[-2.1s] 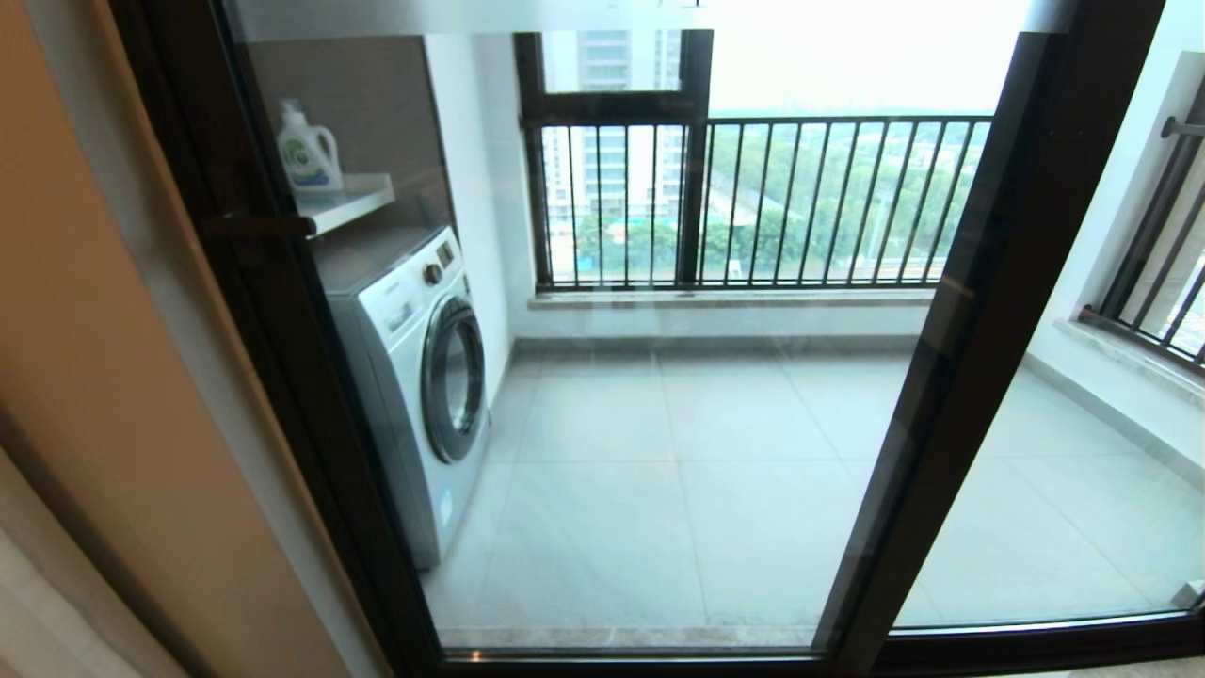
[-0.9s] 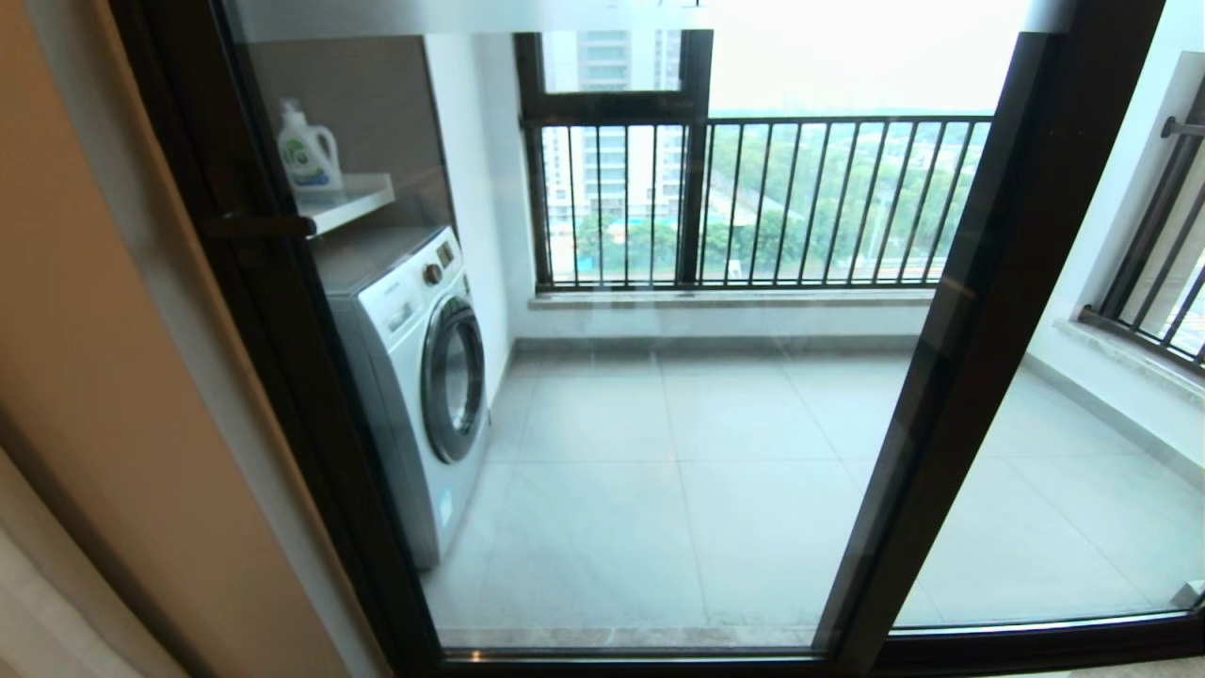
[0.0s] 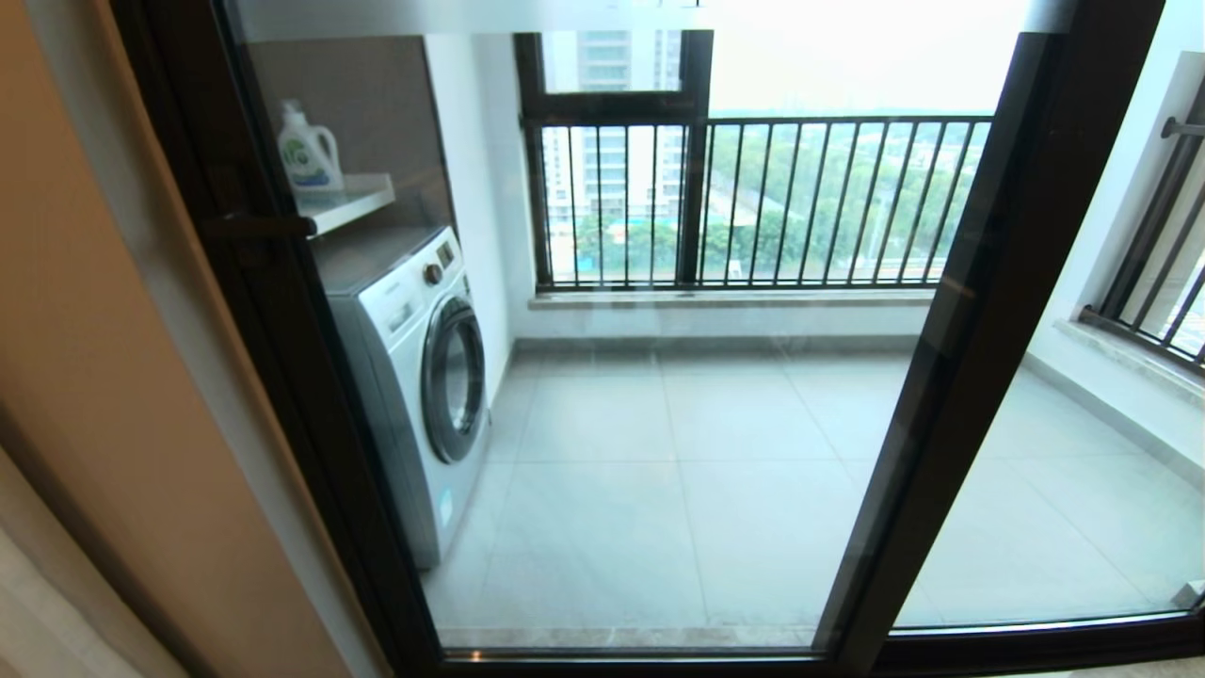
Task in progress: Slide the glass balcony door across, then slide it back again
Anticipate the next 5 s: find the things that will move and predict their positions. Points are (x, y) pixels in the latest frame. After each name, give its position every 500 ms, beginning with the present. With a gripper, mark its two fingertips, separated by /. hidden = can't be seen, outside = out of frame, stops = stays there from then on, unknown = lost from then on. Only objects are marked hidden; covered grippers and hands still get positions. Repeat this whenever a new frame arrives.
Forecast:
left gripper: outside outside (196, 183)/(186, 171) (284, 181)/(277, 171) (293, 207)/(285, 198) (296, 235)/(288, 227) (299, 261)/(289, 253) (293, 267)/(284, 260) (280, 276)/(271, 270) (263, 285)/(255, 278) (255, 275)/(246, 269)

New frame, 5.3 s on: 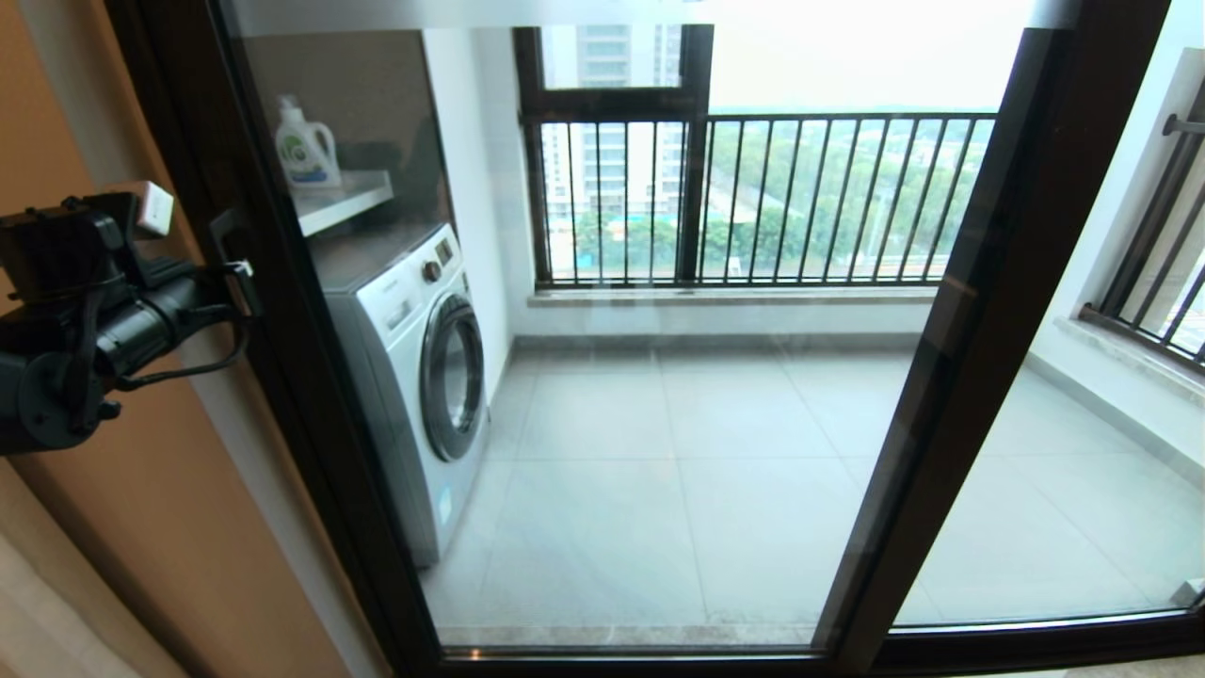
left gripper: (250, 269)/(241, 264) (223, 231)/(215, 224) (198, 216)/(190, 208) (205, 238)/(195, 232) (224, 258)/(215, 253) (231, 260)/(222, 254) (237, 260)/(228, 254) stops

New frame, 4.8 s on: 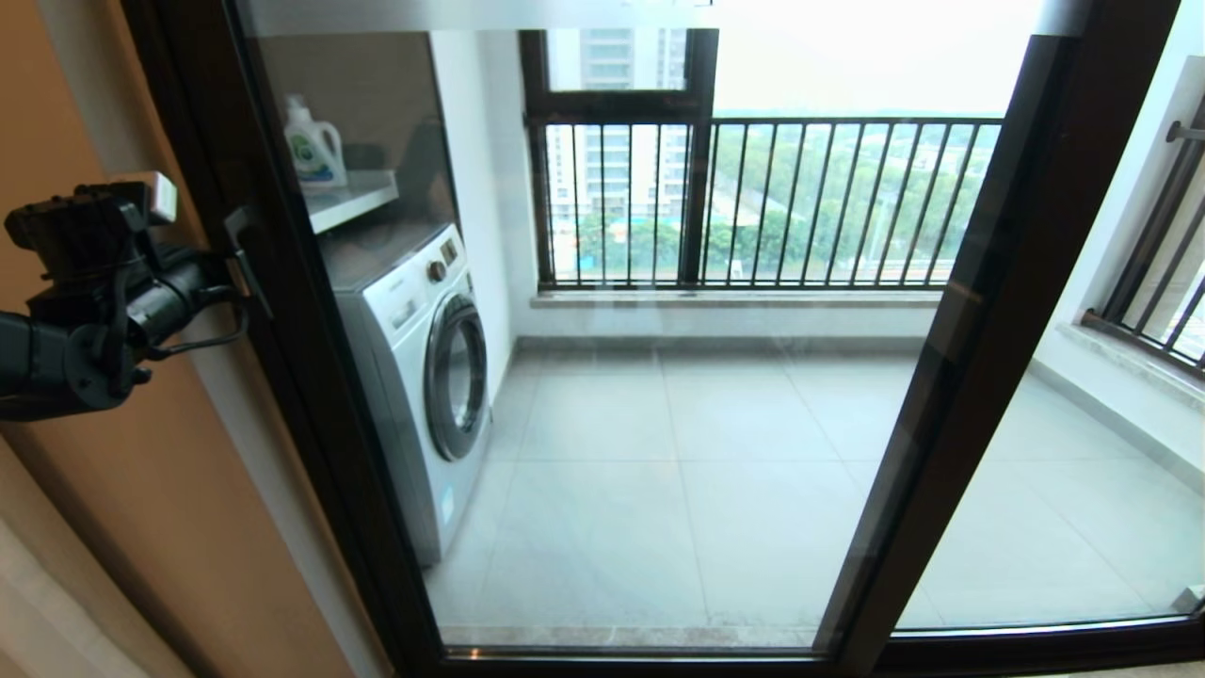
black-framed sliding glass door: (655, 316) (655, 316) (655, 316) (659, 316) (688, 318) (751, 322) (826, 328) (883, 332) (916, 335) (939, 336) (955, 339)
left gripper: (245, 260)/(235, 254) (246, 259)/(236, 253) (247, 258)/(237, 252) (249, 257)/(240, 252) (282, 252)/(272, 246) (360, 244)/(351, 238) (459, 240)/(448, 234) (535, 247)/(524, 241) (532, 274)/(521, 267) (495, 309)/(483, 301) (293, 371)/(283, 356)

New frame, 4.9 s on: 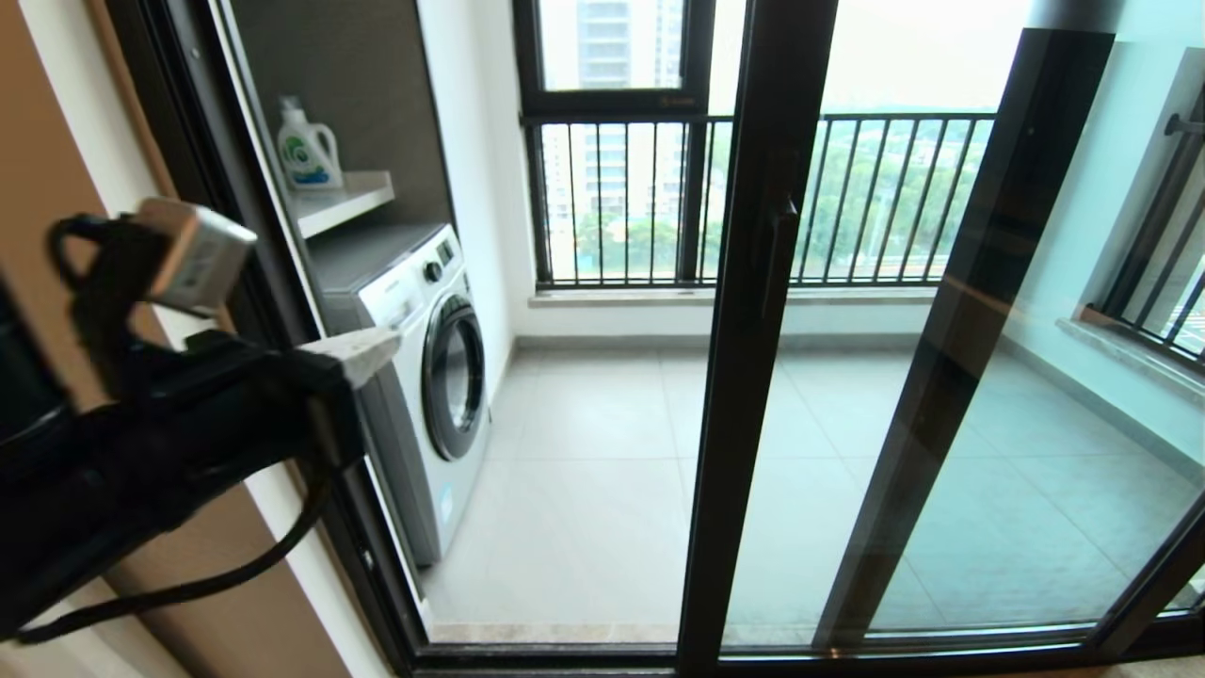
left gripper: (399, 341)/(388, 330) (186, 401)/(177, 382) outside outside outside outside outside outside outside outside outside
right gripper: outside outside outside outside outside outside outside outside (1039, 358)/(1051, 345) (870, 285)/(880, 274) (806, 263)/(817, 254)

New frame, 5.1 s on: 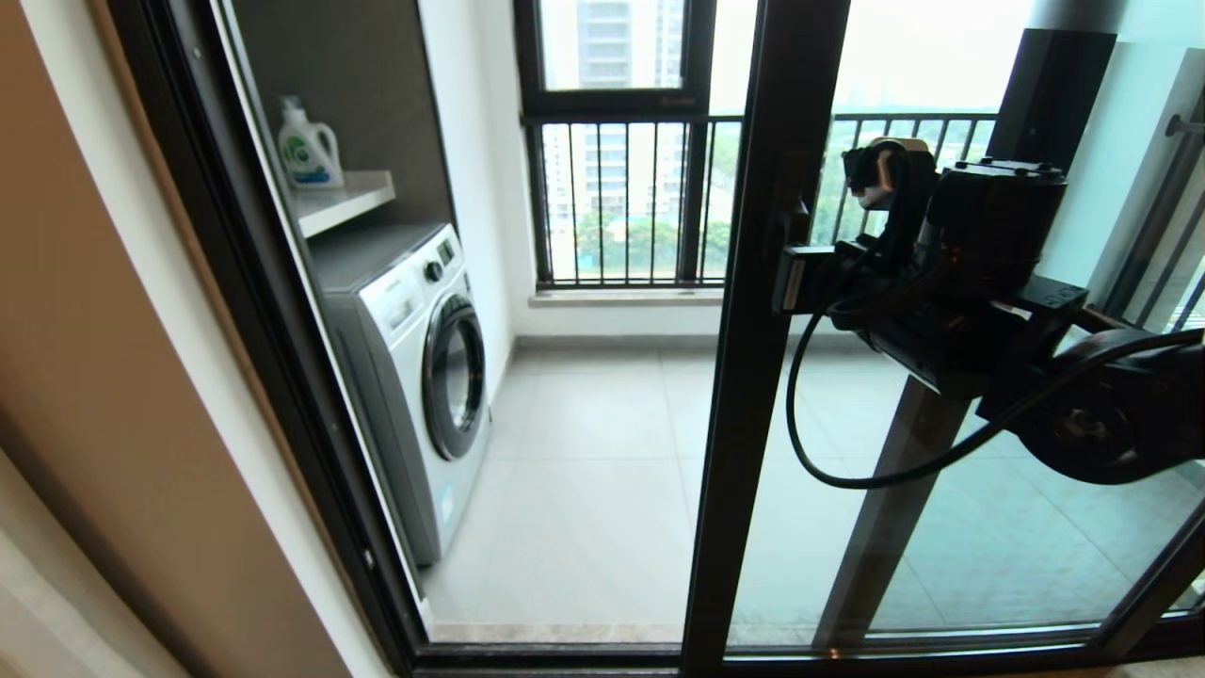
black-framed sliding glass door: (956, 339) (956, 339) (956, 339) (956, 339) (956, 339) (956, 339) (959, 340) (971, 343) (992, 349) (1014, 355) (1035, 362)
right gripper: (793, 258)/(804, 250) (816, 262)/(827, 255) (841, 267)/(852, 260) (868, 273)/(879, 265) (864, 259)/(875, 251) (796, 238)/(807, 230) (771, 235)/(783, 229) (785, 234)/(796, 229) (836, 232)/(847, 227) (896, 231)/(907, 225) (955, 230)/(967, 224)

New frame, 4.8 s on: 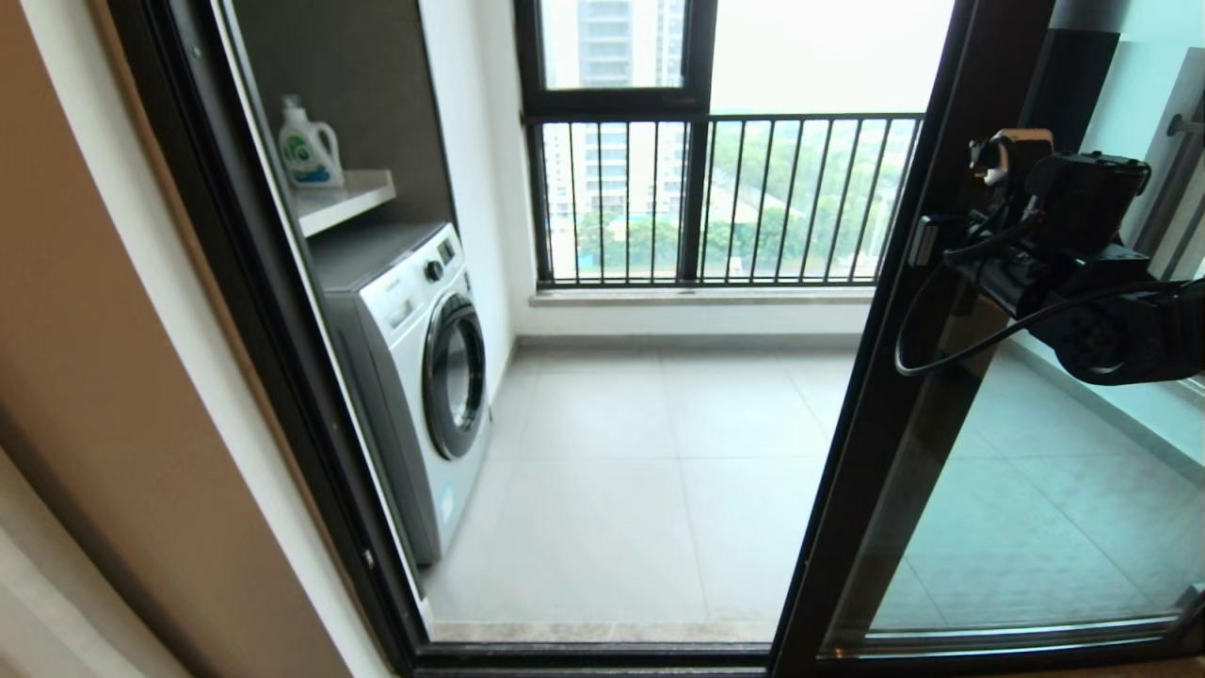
black-framed sliding glass door: (1028, 360) (1046, 366) (1058, 371) stops
right gripper: (932, 230)/(943, 224) (990, 230)/(1001, 224) (1045, 230)/(1056, 224) (1053, 224)/(1064, 218) (1055, 201)/(1066, 194) (1062, 191)/(1073, 183) outside outside (1143, 235)/(1154, 228) (1101, 237)/(1112, 230) (1086, 237)/(1098, 230)

